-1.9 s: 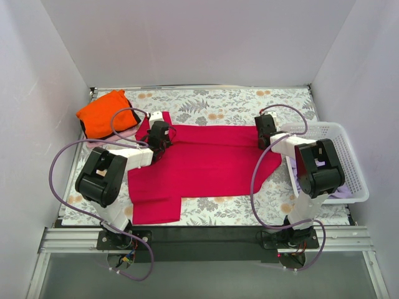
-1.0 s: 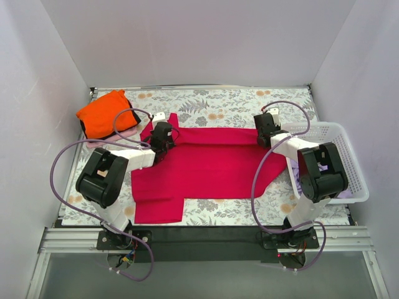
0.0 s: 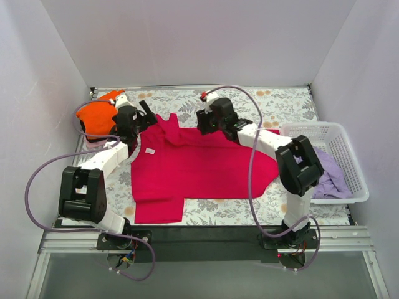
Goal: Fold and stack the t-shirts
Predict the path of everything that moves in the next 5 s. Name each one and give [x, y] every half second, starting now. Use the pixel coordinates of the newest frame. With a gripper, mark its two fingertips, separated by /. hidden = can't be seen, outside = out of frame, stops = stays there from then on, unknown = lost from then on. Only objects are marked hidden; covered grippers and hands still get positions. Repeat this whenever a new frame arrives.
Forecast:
robot's left gripper: [138, 122]/[154, 114] [139, 127]/[155, 119] [140, 127]/[155, 119] [139, 129]/[155, 120] [144, 129]/[159, 121] [152, 133]/[166, 127] [158, 130]/[167, 125] [162, 129]/[168, 126] [167, 128]/[167, 128] [159, 129]/[159, 129] [157, 144]/[157, 144]
robot's right gripper: [198, 126]/[205, 123] [171, 132]/[177, 128] [162, 137]/[167, 132] [166, 139]/[170, 136] [172, 146]/[172, 146] [177, 147]/[177, 147] [180, 152]/[180, 152] [180, 151]/[180, 151] [181, 151]/[181, 151] [185, 146]/[185, 146] [185, 150]/[185, 150]

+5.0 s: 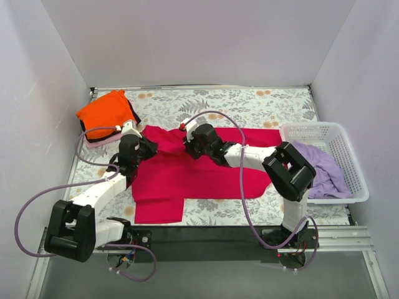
crimson t-shirt: [200, 169] [200, 169] [200, 169] [200, 169] [200, 169] [200, 169] [200, 168] [200, 164] [200, 158] [201, 151] [201, 149]
robot's left gripper: [157, 144]/[157, 144] [147, 159]/[161, 152] [145, 151]/[161, 143] [142, 136]/[158, 128] [143, 135]/[156, 129] [145, 134]/[153, 130] [146, 133]/[151, 131] [146, 128]/[150, 126] [149, 115]/[155, 112] [149, 111]/[167, 105] [172, 164]/[191, 162]
robot's right gripper: [185, 150]/[185, 150] [187, 161]/[190, 157] [187, 151]/[197, 141] [209, 136]/[222, 130] [227, 139]/[239, 136] [235, 144]/[248, 142] [240, 139]/[252, 138] [237, 126]/[249, 125] [238, 120]/[250, 120] [238, 113]/[252, 111] [240, 143]/[255, 140]

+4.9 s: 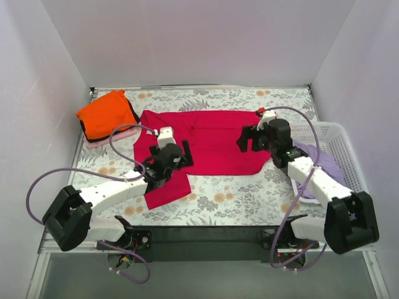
crimson t-shirt: [201, 149] [201, 149] [201, 149] [201, 149] [201, 149] [203, 146] [205, 143] [210, 141] [211, 140] [208, 138] [207, 136]
robot's left gripper: [170, 157]/[189, 154] [162, 189]/[178, 185] [152, 202]/[167, 199] [154, 202]/[167, 199] [158, 200]/[159, 200] [169, 185]/[169, 185] [166, 157]/[166, 157] [166, 136]/[166, 136] [161, 134]/[161, 134] [159, 133]/[159, 133] [157, 126]/[157, 126]
robot's right gripper: [238, 140]/[253, 137] [247, 147]/[264, 144] [248, 148]/[264, 146] [248, 148]/[264, 146] [248, 148]/[265, 146] [251, 153]/[268, 152] [252, 155]/[269, 154] [253, 162]/[270, 161] [254, 166]/[264, 166] [256, 154]/[258, 154] [249, 141]/[260, 140]

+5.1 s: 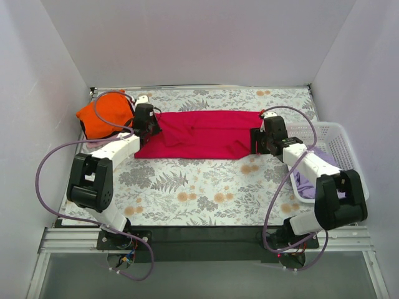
robot's left gripper: [157, 126]/[157, 126] [156, 126]/[156, 126] [154, 125]/[154, 125] [153, 125]/[153, 125] [151, 125]/[151, 125] [149, 125]/[149, 125] [150, 119]/[150, 119] [154, 121]/[154, 121] [155, 118]/[155, 118] stops
robot's right gripper: [252, 148]/[264, 147] [252, 155]/[261, 155] [253, 152]/[260, 152] [259, 149]/[259, 149] [269, 145]/[269, 145] [279, 144]/[279, 144] [278, 132]/[278, 132] [273, 127]/[273, 127] [273, 126]/[273, 126] [275, 126]/[275, 126] [270, 117]/[285, 116]

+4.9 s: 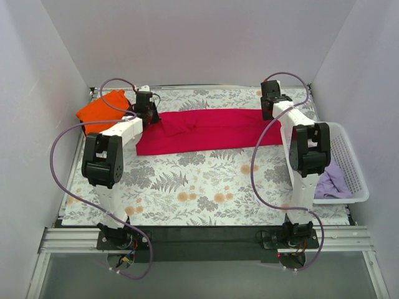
robot's left gripper: [156, 117]/[156, 117] [148, 116]/[164, 111] [155, 127]/[165, 123] [163, 131]/[171, 128] [168, 130]/[171, 129] [176, 117]/[176, 117] [168, 117]/[184, 112] [163, 129]/[180, 124] [163, 136]/[180, 131] [163, 129]/[180, 124] [164, 122]/[180, 117]
robot's right gripper: [273, 118]/[281, 117] [264, 118]/[281, 116] [237, 131]/[253, 127] [237, 138]/[253, 135] [237, 139]/[254, 136] [238, 141]/[254, 138] [238, 141]/[254, 138] [242, 139]/[258, 136] [248, 133]/[264, 133] [246, 137]/[261, 137] [238, 158]/[253, 156]

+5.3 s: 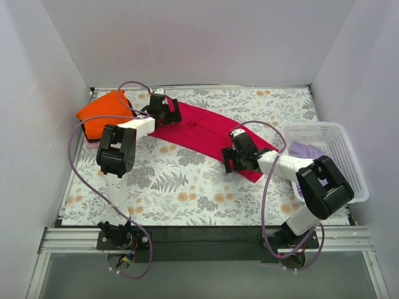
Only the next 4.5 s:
crimson t-shirt: [212, 136] [211, 143] [210, 148] [210, 148] [210, 149] [209, 151] stops
robot's left gripper: [165, 121]/[181, 117] [176, 115]/[192, 113] [179, 105]/[197, 104] [169, 125]/[186, 121] [171, 123]/[187, 119] [177, 116]/[192, 112] [193, 112]/[208, 111] [189, 112]/[205, 111] [191, 111]/[207, 110] [193, 110]/[209, 109]
robot's right gripper: [227, 168]/[242, 164] [214, 191]/[228, 184] [214, 155]/[232, 150] [226, 159]/[242, 155] [225, 173]/[240, 168] [215, 188]/[229, 181] [209, 182]/[225, 175] [220, 158]/[236, 153] [215, 162]/[230, 157] [210, 166]/[223, 160]

